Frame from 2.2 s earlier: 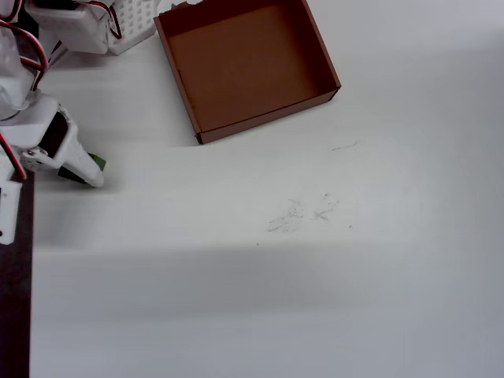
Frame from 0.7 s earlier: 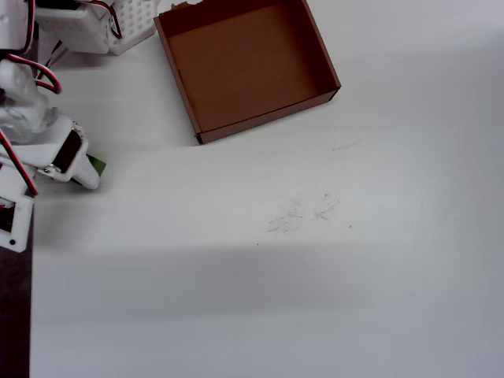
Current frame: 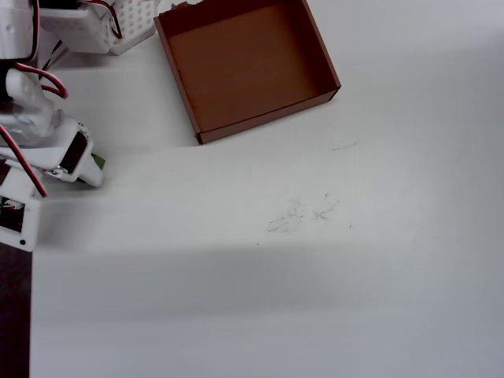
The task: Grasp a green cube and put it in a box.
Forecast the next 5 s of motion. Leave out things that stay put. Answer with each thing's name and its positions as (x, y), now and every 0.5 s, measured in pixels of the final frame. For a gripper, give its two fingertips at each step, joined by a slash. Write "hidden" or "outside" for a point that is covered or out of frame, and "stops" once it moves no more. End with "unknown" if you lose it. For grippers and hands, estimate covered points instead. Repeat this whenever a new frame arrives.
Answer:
green cube: (83, 165) (74, 169) (129, 171) (161, 172) hidden (272, 70) hidden hidden (242, 52) stops
white robot gripper: (99, 184)/(66, 166) (89, 190)/(58, 170) (151, 187)/(111, 178) (219, 149)/(175, 153) (277, 82)/(236, 96) (285, 57)/(250, 72) (269, 49)/(234, 62) (272, 56)/(224, 72) (221, 127)/(166, 145) (129, 157)/(83, 165) (61, 134)/(26, 129)

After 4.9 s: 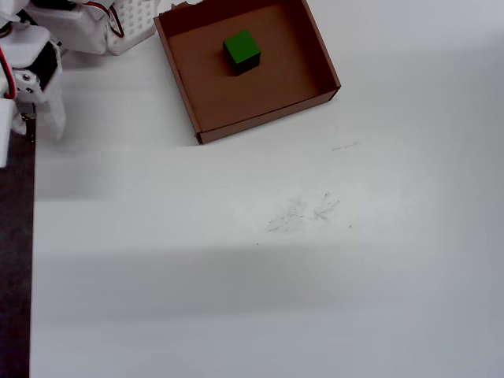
white robot gripper: (58, 139)/(23, 133) (72, 117)/(41, 115) (72, 117)/(42, 116) (75, 119)/(41, 116) (79, 121)/(40, 116) (83, 122)/(39, 116) stops

